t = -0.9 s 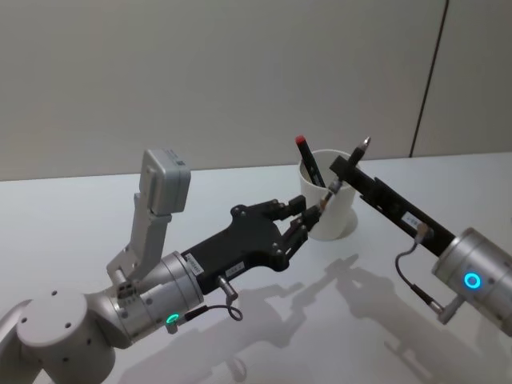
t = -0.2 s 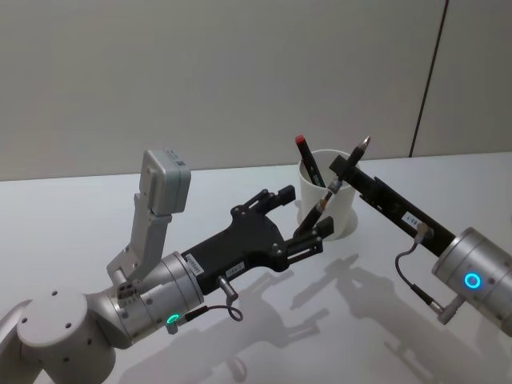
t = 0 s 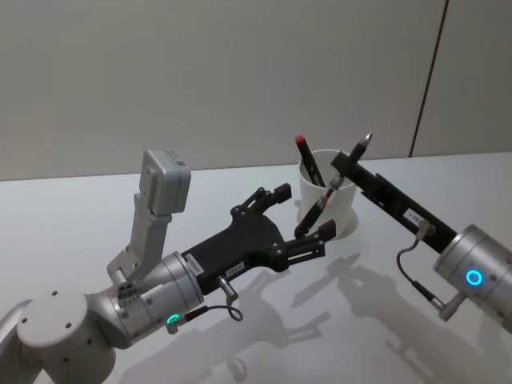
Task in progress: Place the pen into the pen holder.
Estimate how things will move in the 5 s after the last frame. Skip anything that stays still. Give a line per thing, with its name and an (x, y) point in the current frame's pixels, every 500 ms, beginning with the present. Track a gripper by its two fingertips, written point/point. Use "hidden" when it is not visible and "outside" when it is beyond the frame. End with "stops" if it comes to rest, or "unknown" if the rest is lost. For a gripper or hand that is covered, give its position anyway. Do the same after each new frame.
black pen with silver tip: (334, 185) (371, 148) (392, 102) (365, 113) (338, 125) (341, 150) (344, 176) (345, 181) stops
robot's left gripper: (292, 193)/(333, 228) (292, 192)/(333, 229) (292, 192)/(333, 229) (292, 192)/(333, 229) (292, 192)/(333, 229) (292, 192)/(333, 229) (292, 192)/(333, 229) (292, 192)/(333, 229) (287, 188)/(330, 224) (261, 171)/(308, 202) (235, 152)/(284, 180)
robot's right gripper: (340, 157)/(343, 159) (377, 119)/(381, 121) (396, 73)/(402, 74) (356, 76)/(363, 74) (329, 102)/(336, 99) (326, 119)/(333, 114) (314, 129)/(339, 113) (313, 129)/(356, 103) (325, 128)/(369, 104) (347, 146)/(395, 124) (375, 166)/(427, 147)

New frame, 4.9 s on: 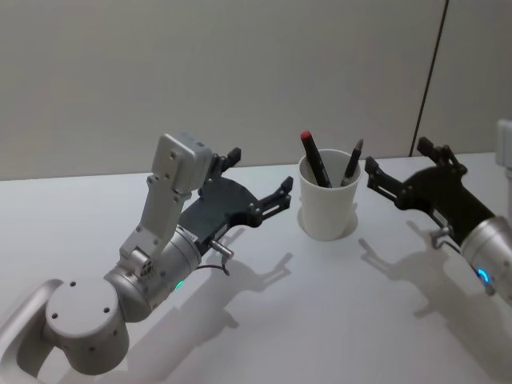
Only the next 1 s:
robot's left gripper: (239, 155)/(288, 184) (215, 137)/(266, 163) (212, 135)/(264, 161)
robot's right gripper: (369, 162)/(420, 142) (393, 176)/(446, 159) (394, 177)/(448, 160)

